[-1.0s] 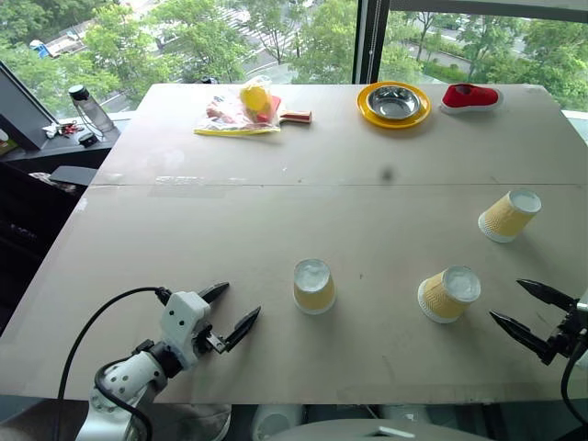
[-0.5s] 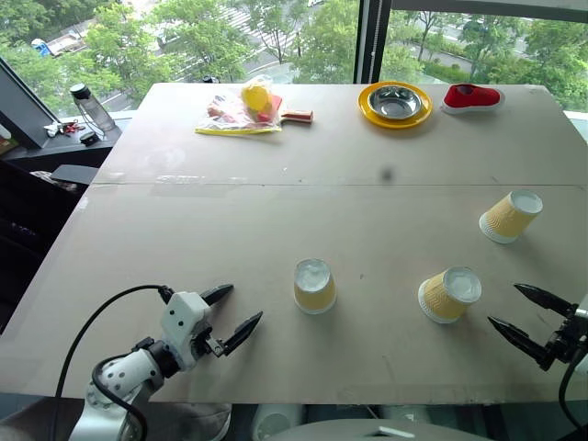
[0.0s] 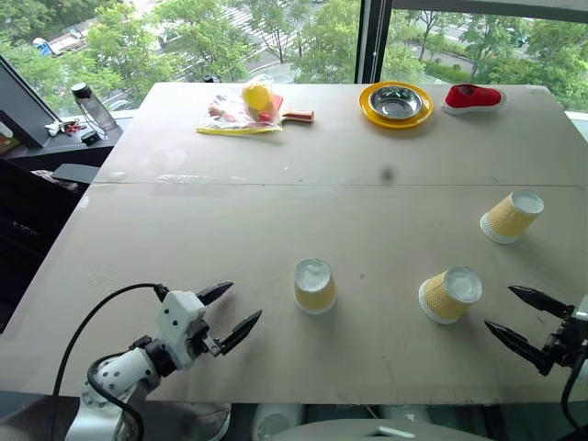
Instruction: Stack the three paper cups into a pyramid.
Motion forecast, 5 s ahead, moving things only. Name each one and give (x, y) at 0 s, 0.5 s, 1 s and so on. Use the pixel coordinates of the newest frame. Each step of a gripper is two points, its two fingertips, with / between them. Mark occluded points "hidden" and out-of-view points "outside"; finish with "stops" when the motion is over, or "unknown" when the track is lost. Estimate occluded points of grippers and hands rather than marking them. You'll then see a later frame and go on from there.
yellow paper cup: (449, 295) (449, 295) (443, 290) (443, 290) (412, 257) (334, 196) stops
yellow paper cup: (511, 217) (511, 217) (503, 212) (503, 212) (502, 211) (499, 209) (499, 209) (499, 209) (493, 206) (482, 205) (426, 200)
yellow paper cup: (314, 286) (314, 286) (310, 284) (310, 284) (308, 284) (303, 285) stops
left gripper: (233, 282)/(262, 310) (249, 254)/(254, 312) (260, 268)/(252, 335) (261, 259)/(256, 323) (247, 243)/(251, 299) (215, 197)/(235, 234) (221, 198)/(242, 234) (277, 174)/(290, 220) (292, 170)/(308, 212) (291, 170)/(308, 213) (278, 180)/(298, 220)
right gripper: (508, 287)/(484, 321) (465, 268)/(447, 311) (462, 267)/(442, 309) (458, 262)/(435, 299) (424, 239)/(406, 258) (336, 178)/(324, 196) (364, 176)/(342, 206) (499, 163)/(453, 189) (536, 185)/(487, 191) (504, 185)/(473, 189) (441, 176)/(413, 188)

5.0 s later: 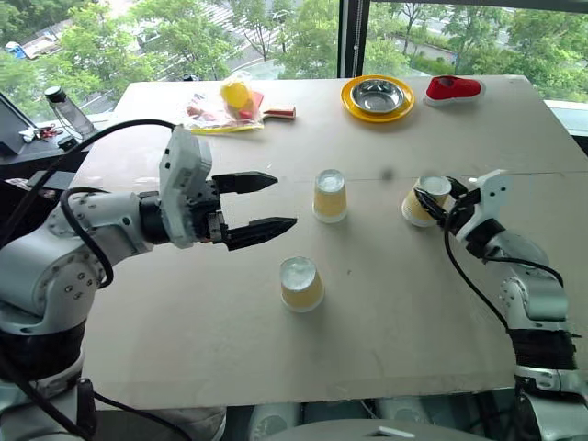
yellow paper cup: (426, 200) (373, 193) (371, 196) (378, 196) stops
yellow paper cup: (301, 284) (301, 284) (301, 284) (307, 282) (310, 276) (312, 262) (318, 221) (338, 199) (357, 177) (370, 162) (368, 161)
left gripper: (278, 180)/(298, 220) (256, 192)/(280, 227) (256, 196)/(279, 232) (279, 251)/(292, 295) (295, 257)/(308, 301) (302, 242)/(319, 277) (311, 199)/(333, 226) (333, 176)/(354, 202) (355, 153)/(376, 178) (370, 137)/(390, 161) (366, 134)/(388, 167)
right gripper: (441, 176)/(413, 188) (380, 168)/(359, 185) (380, 171)/(354, 195) (418, 229)/(405, 273) (442, 255)/(438, 312) (444, 248)/(438, 306) (446, 231)/(438, 289) (454, 217)/(438, 265) (463, 204)/(438, 242) (469, 193)/(436, 225) (468, 186)/(436, 220)

